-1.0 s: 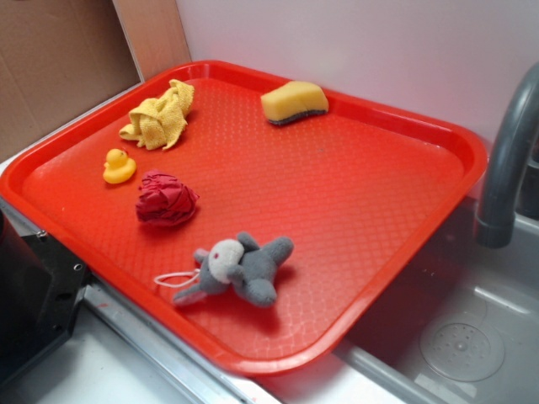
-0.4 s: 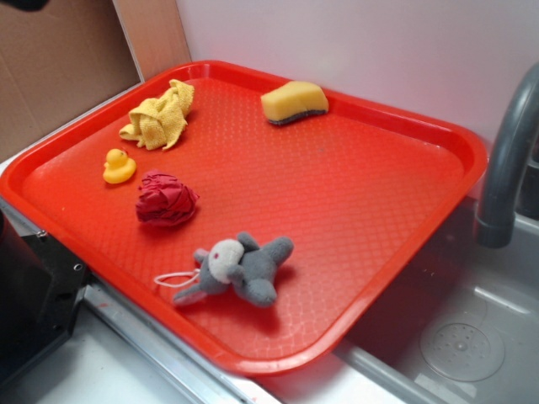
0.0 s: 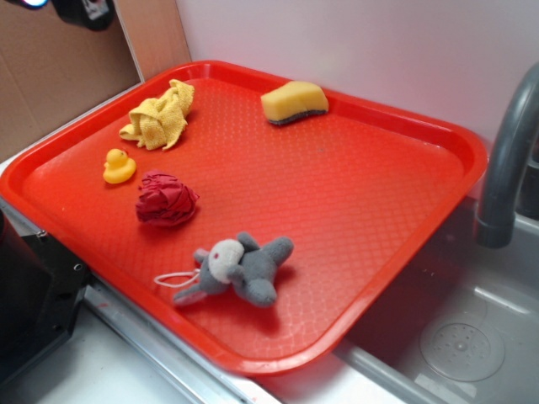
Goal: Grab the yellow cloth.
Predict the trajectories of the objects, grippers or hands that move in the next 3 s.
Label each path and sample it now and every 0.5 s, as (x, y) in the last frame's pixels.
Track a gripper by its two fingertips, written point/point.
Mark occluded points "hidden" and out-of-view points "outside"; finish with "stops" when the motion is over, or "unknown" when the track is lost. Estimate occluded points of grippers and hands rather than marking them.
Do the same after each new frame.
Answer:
yellow cloth: (159, 117) (159, 117) (159, 117) (159, 118) (159, 120) (142, 108) (141, 67)
robot's right gripper: (45, 9)/(96, 22) (86, 40)/(145, 53) (100, 72)/(158, 85) (127, 104)/(177, 114) (151, 127)/(181, 132) (143, 113)/(159, 117) (143, 66)/(159, 71)

